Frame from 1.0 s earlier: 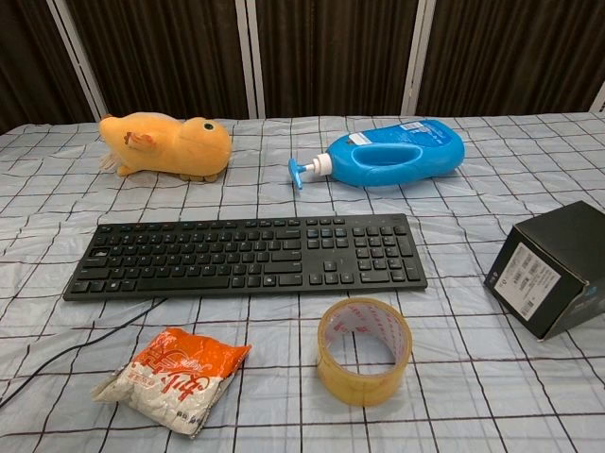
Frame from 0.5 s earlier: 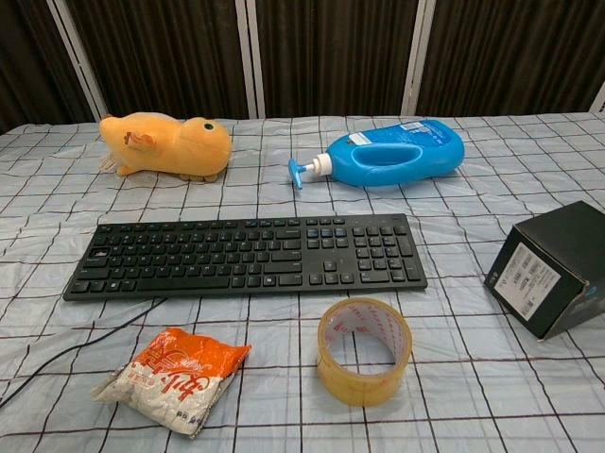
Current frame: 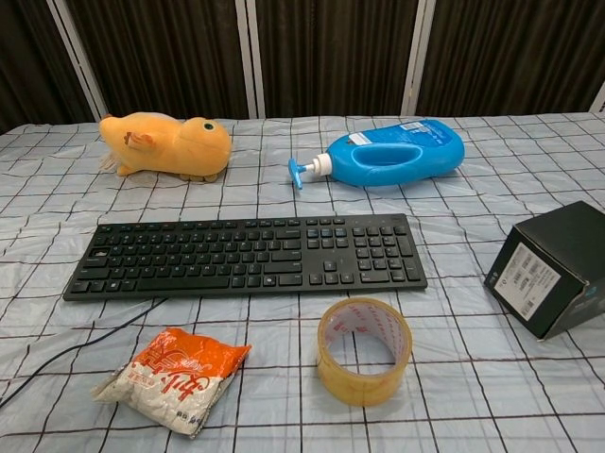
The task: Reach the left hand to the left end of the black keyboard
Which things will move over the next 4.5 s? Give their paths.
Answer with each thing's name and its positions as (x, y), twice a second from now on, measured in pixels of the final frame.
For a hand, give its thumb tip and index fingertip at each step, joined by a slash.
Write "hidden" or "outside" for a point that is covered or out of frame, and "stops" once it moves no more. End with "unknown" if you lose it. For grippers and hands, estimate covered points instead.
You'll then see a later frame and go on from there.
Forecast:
five-fingered robot hand: outside outside (16, 236)/(81, 186) (66, 271)/(150, 221) (97, 284)/(173, 236) (109, 286)/(177, 239) (117, 290)/(185, 245) (122, 291)/(188, 248) (121, 281)/(190, 233) (97, 221)/(185, 152)

